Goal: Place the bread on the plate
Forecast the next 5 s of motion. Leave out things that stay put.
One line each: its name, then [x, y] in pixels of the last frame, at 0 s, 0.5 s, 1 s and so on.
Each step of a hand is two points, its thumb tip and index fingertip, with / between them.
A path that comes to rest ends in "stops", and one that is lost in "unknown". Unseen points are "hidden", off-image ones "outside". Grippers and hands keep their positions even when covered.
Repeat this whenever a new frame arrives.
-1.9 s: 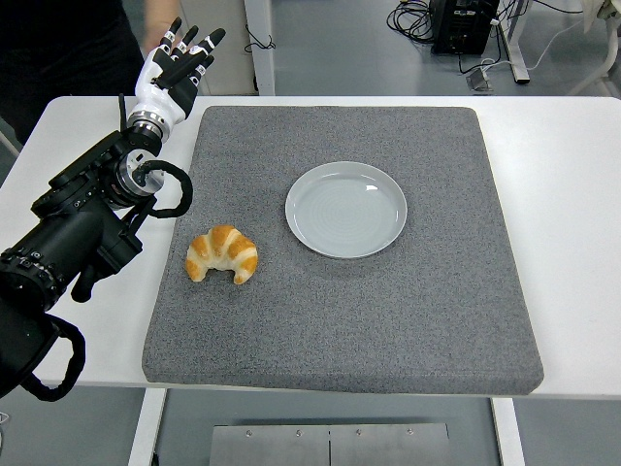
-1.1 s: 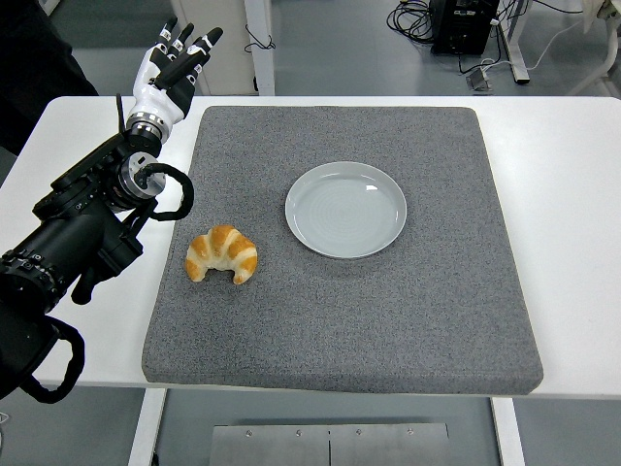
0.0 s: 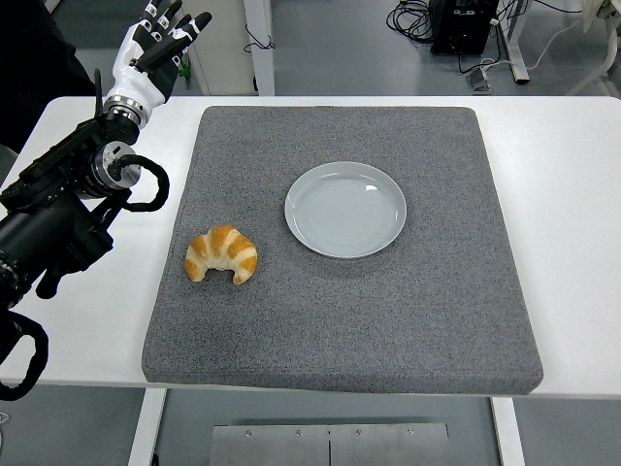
black and white robot hand: [210, 15]/[161, 0] [260, 47]/[219, 0] [250, 56]/[223, 2] [270, 114]/[268, 13] [275, 174]/[300, 76] [241, 203]/[285, 107] [217, 221]/[270, 131] [198, 249]/[254, 168] [200, 266]/[254, 195] [208, 272]/[258, 205] [230, 274]/[266, 210]

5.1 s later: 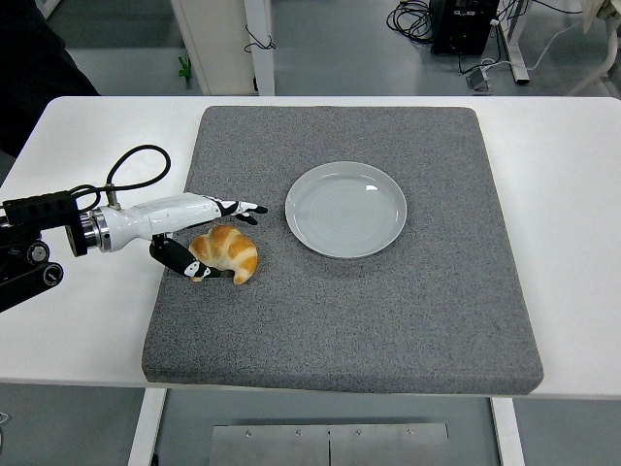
golden croissant: [222, 252] [222, 252] [223, 251] [226, 246] [222, 189] [220, 111] [261, 61] [325, 83] [361, 122] [357, 170] [349, 200]
black and white robot hand: [234, 274]/[268, 211] [224, 280]/[269, 224] [236, 272]/[265, 233] [234, 262]/[262, 235] [231, 205]/[256, 177] [231, 128]/[257, 96] [271, 80]/[300, 44] [331, 103]/[364, 69] [366, 142]/[401, 113] [363, 186]/[396, 163] [354, 214]/[385, 192]

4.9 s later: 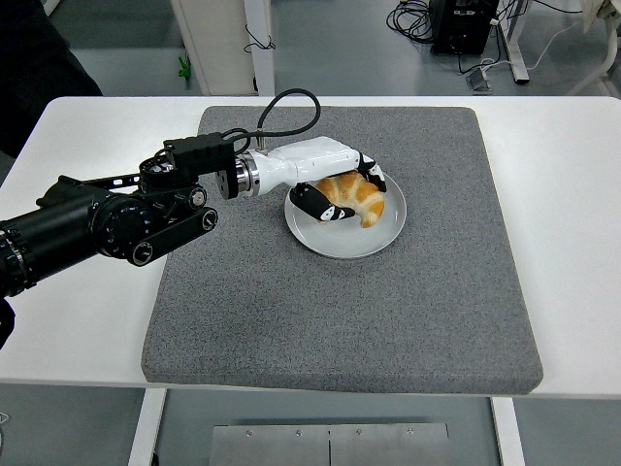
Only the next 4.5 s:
golden croissant: [349, 198] [345, 209] [345, 222] stops
black and white robot hand: [355, 213]/[386, 190] [351, 223]/[380, 201] [351, 235]/[380, 214] [352, 239]/[389, 206] [354, 228]/[399, 163] [368, 151]/[393, 51] [355, 82]/[341, 1] [305, 38]/[272, 0] [254, 29]/[207, 0] [223, 24]/[168, 0]

